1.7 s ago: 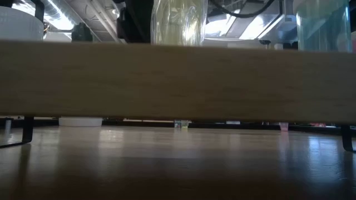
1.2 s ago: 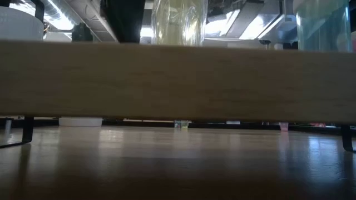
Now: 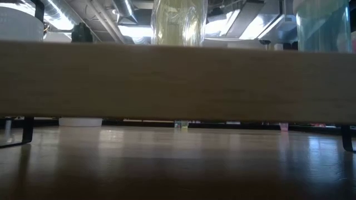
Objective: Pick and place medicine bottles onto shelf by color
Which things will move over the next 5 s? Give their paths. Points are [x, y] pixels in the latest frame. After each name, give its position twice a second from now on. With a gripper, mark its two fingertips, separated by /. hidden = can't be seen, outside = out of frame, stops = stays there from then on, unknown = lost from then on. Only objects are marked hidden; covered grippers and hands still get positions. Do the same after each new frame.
right gripper: outside outside [186, 56]/[209, 56] [181, 70]/[203, 70] [177, 84]/[199, 84] [175, 95]/[197, 95] [175, 104]/[196, 104] [175, 107]/[195, 107] [176, 110]/[194, 110] [178, 113]/[192, 113] [180, 113]/[189, 113]

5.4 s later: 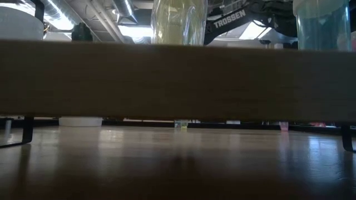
yellow translucent medicine bottle: [184, 119] [184, 119] [184, 119] [184, 119] hidden hidden hidden hidden [207, 40] hidden hidden
right gripper: [180, 113]/[189, 113] [180, 113]/[189, 113] [180, 113]/[189, 113] [180, 113]/[189, 113] [173, 90]/[184, 90] [167, 68]/[179, 68] [169, 46]/[183, 46] [184, 32]/[200, 33] [197, 40]/[213, 41] [190, 71]/[204, 72] [188, 93]/[201, 94]

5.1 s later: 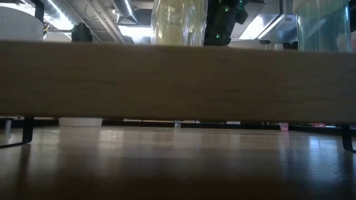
right gripper: [187, 99]/[200, 100] [184, 107]/[197, 108] [183, 109]/[195, 110] [182, 111]/[195, 112] [180, 112]/[197, 113] [179, 103]/[201, 104] [181, 78]/[204, 79] [184, 49]/[208, 49] [186, 33]/[210, 33] outside outside

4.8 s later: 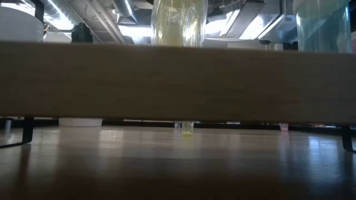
left gripper: outside outside outside [147, 72]/[172, 69] [154, 74]/[179, 71] [161, 75]/[186, 72] [168, 93]/[193, 91] [175, 108]/[197, 107] [177, 111]/[197, 110] [180, 113]/[195, 113] [181, 113]/[194, 113]

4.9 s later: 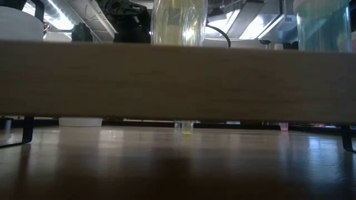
yellow translucent medicine bottle: [188, 120] [187, 118] [181, 112] hidden [147, 40] [154, 20] [160, 6] [157, 13] [152, 26] hidden hidden
left gripper: [181, 113]/[194, 113] [180, 112]/[193, 112] [172, 103]/[186, 102] [148, 78]/[164, 77] [139, 41]/[156, 38] [144, 15]/[162, 13] [150, 2]/[169, 0] [147, 7]/[167, 6] [142, 20]/[162, 17] [149, 44]/[169, 42] [152, 61]/[173, 58]

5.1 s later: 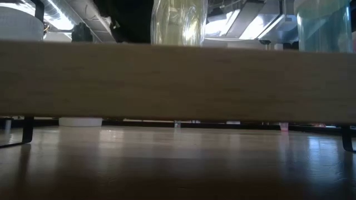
left gripper: [152, 64]/[174, 61] [153, 68]/[175, 65] [150, 69]/[179, 67] [146, 64]/[179, 61] [147, 41]/[179, 38] [149, 22]/[181, 19] outside outside outside outside outside

